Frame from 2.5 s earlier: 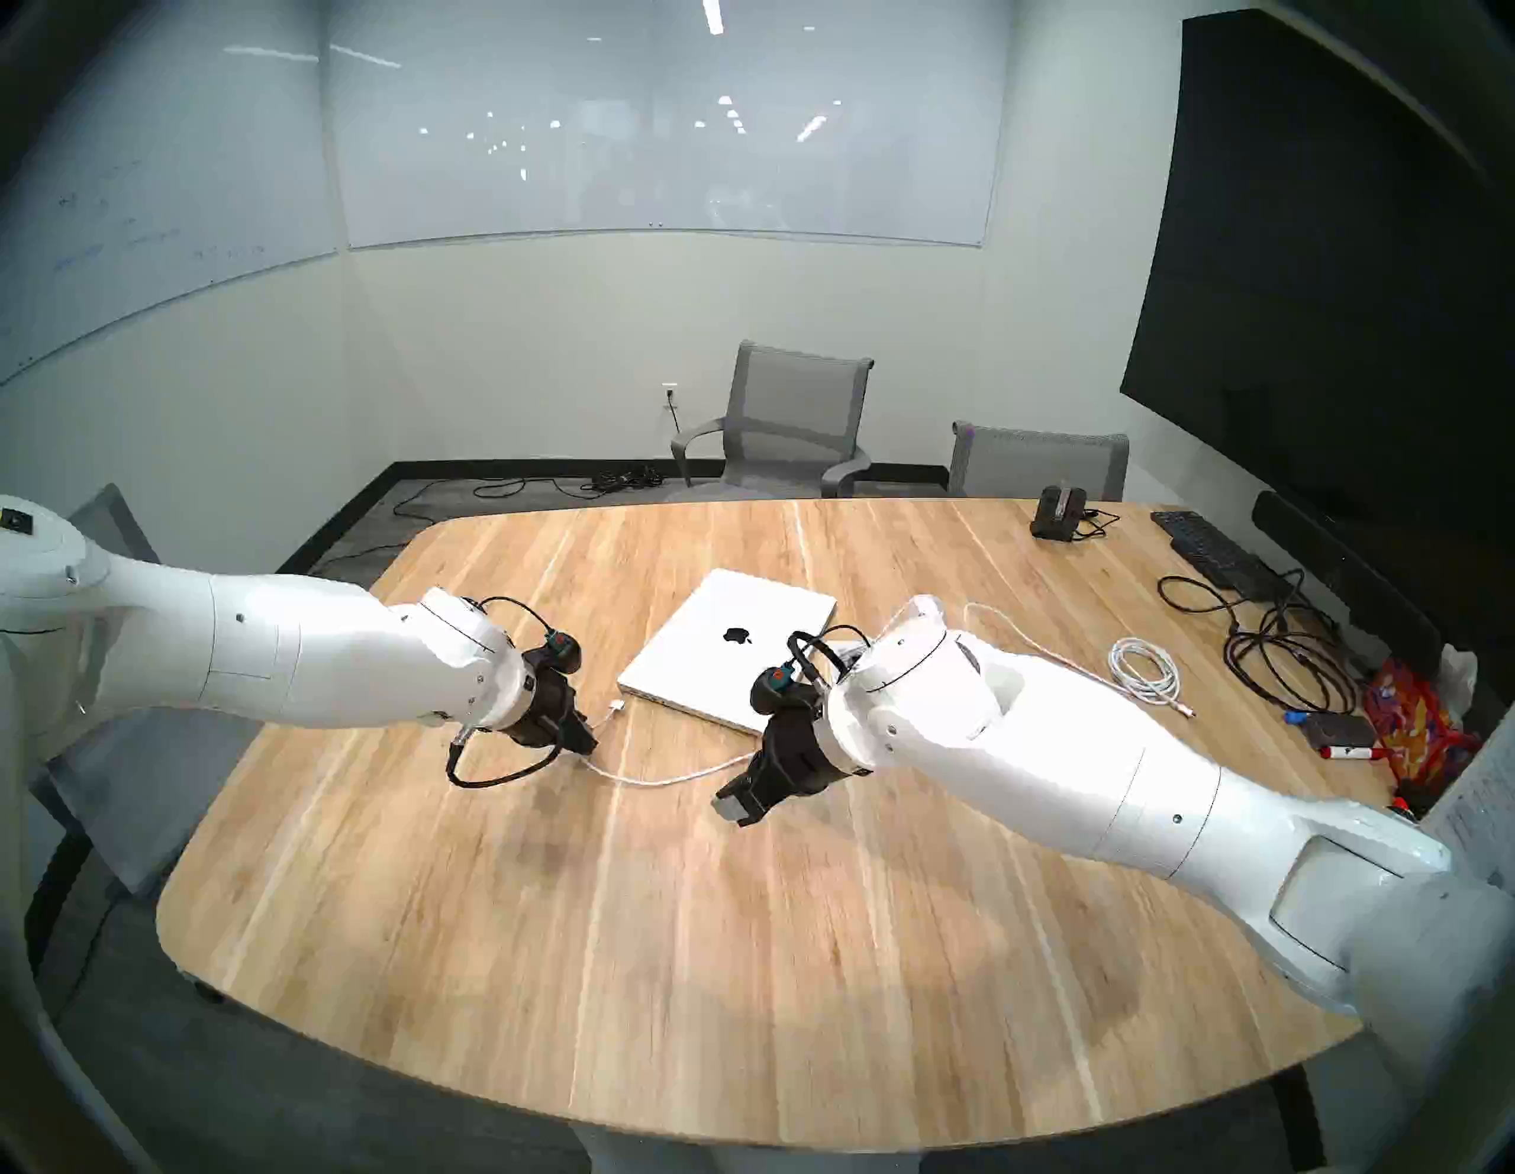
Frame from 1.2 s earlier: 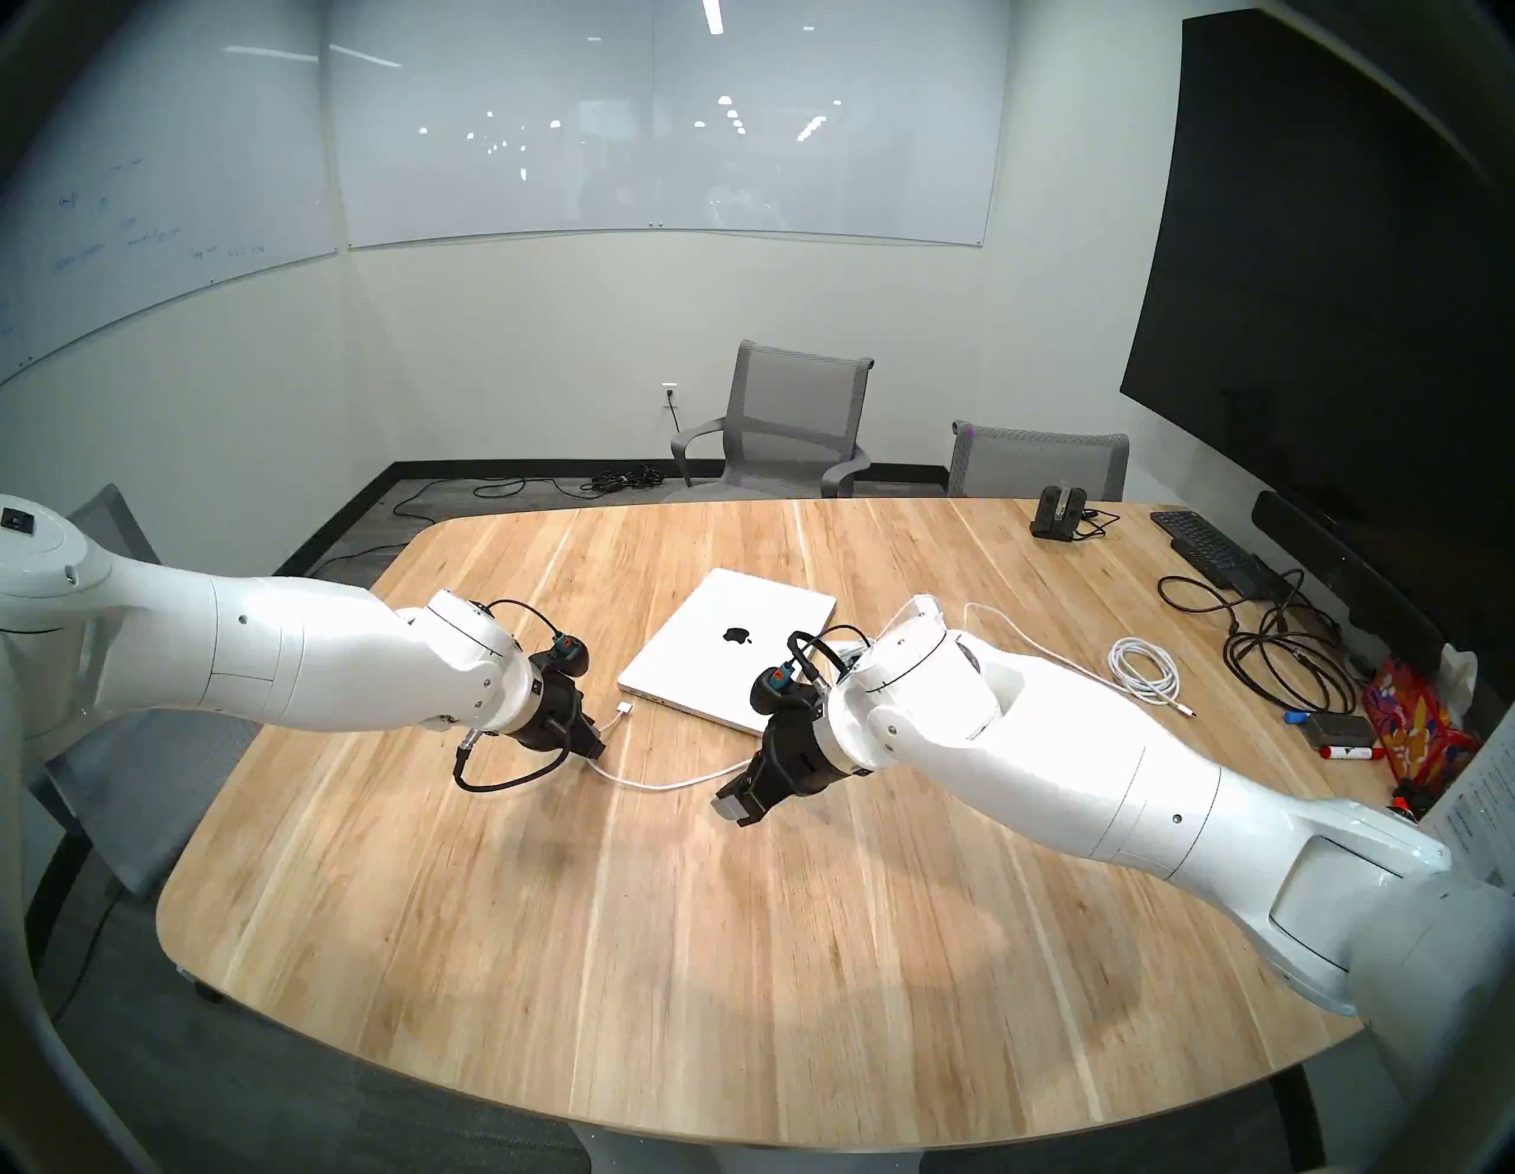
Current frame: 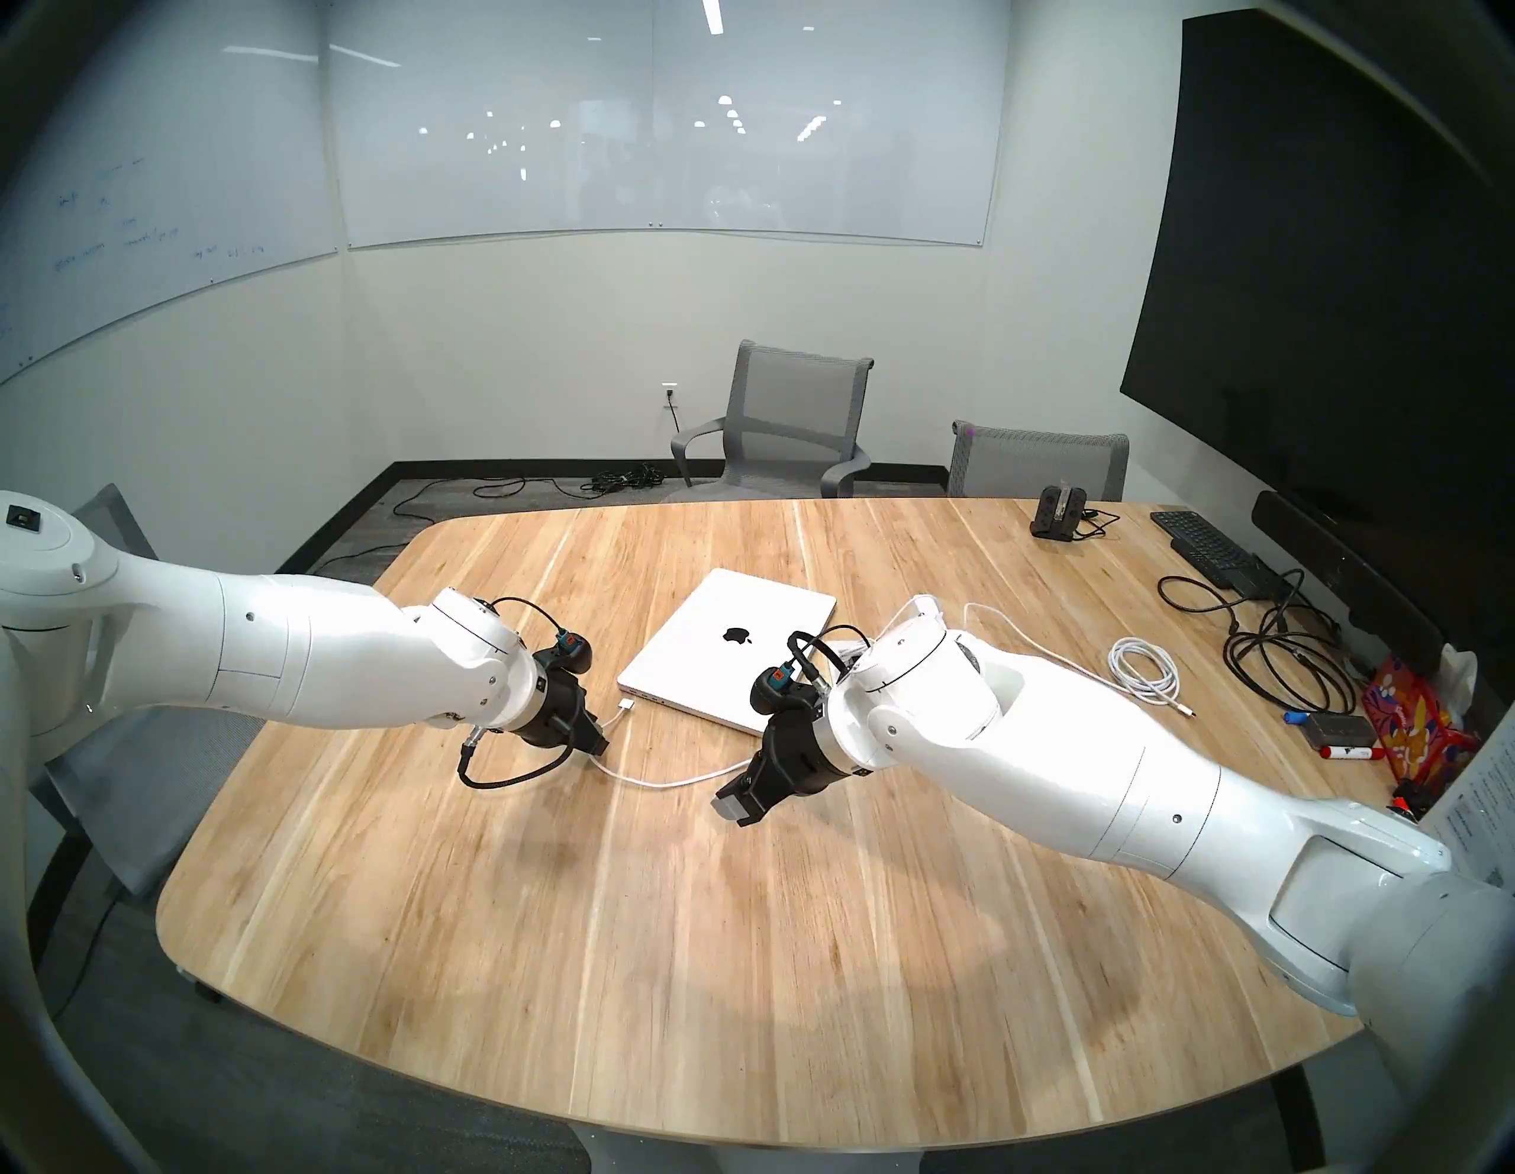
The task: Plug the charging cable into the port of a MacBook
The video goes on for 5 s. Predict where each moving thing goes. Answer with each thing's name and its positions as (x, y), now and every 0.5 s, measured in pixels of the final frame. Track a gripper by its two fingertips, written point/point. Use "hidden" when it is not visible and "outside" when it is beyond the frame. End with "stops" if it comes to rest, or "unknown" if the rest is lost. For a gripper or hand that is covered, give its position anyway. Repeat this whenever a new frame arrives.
robot's left gripper: (597, 727)/(598, 729) (593, 722)/(594, 723) (593, 722)/(594, 723) (599, 726)/(601, 727) (606, 731)/(608, 732) (600, 727)/(602, 728) (600, 724)/(602, 725) (601, 720)/(603, 721) (601, 718)/(603, 719) (598, 710)/(626, 730) (595, 705)/(639, 735)

